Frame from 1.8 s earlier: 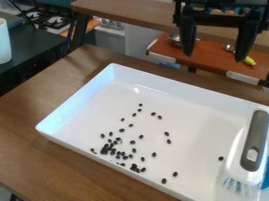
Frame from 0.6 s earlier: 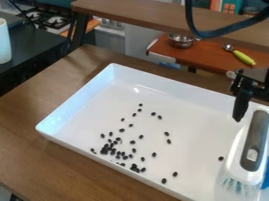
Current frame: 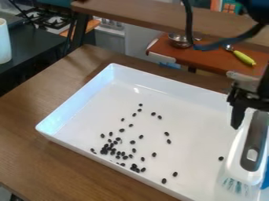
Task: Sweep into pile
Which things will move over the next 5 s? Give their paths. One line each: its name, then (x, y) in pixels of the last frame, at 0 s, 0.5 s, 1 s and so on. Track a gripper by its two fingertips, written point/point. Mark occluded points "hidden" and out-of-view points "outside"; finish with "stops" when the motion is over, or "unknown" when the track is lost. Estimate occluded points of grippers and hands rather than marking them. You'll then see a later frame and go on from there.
white scrub brush with grey handle: (247, 152) (247, 152) (245, 154) (212, 148) (179, 142) (129, 130) (85, 119) (129, 111) (196, 144) (232, 166) (208, 162)
black beans: (127, 148) (127, 148) (127, 148) (126, 147) (125, 147) (108, 137) (76, 125) (77, 131) (79, 133) stops
white rectangular tray: (164, 135) (164, 135) (164, 135) (164, 135) (164, 135) (164, 135) (163, 137) (161, 141) stops
black robot gripper: (235, 129)/(267, 141) (230, 141)/(267, 153) (235, 150)/(266, 155) (200, 142)/(227, 149) (164, 134)/(189, 142) (114, 122)/(134, 131) (66, 110)/(84, 120) (111, 103)/(135, 110) (182, 135)/(212, 142) (220, 162)/(254, 168) (194, 159)/(225, 167)

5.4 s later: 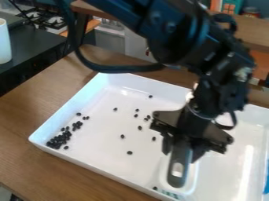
white scrub brush with grey handle: (182, 157) (136, 144) (101, 132) (108, 112) (140, 99) (165, 105) (191, 112) (184, 108) (156, 99) (130, 97) (106, 102)
black beans: (80, 132) (77, 132) (74, 132) (73, 133) (73, 133) (74, 133) (74, 133) (75, 130) (76, 126) (75, 124) (72, 125)
white rectangular tray: (160, 141) (160, 141) (160, 141) (160, 142) (160, 142) (160, 142) (160, 142) (161, 140) (163, 137) stops
black robot gripper: (166, 154)/(193, 162) (121, 138)/(144, 146) (84, 123)/(103, 132) (90, 102)/(111, 110) (123, 89)/(147, 95) (150, 97)/(176, 99) (178, 104)/(205, 104) (172, 101)/(197, 100) (144, 91)/(167, 90) (117, 89)/(138, 90) (91, 91)/(112, 95)

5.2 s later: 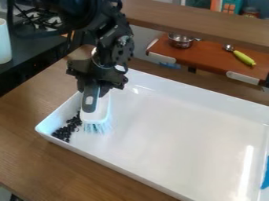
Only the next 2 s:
white scrub brush with grey handle: (96, 103) (114, 108) (167, 104) (213, 126) (241, 140)
black robot gripper: (81, 92)/(101, 97) (98, 97)/(120, 99) (150, 92)/(178, 91) (198, 114)/(230, 115) (227, 127)/(261, 129)

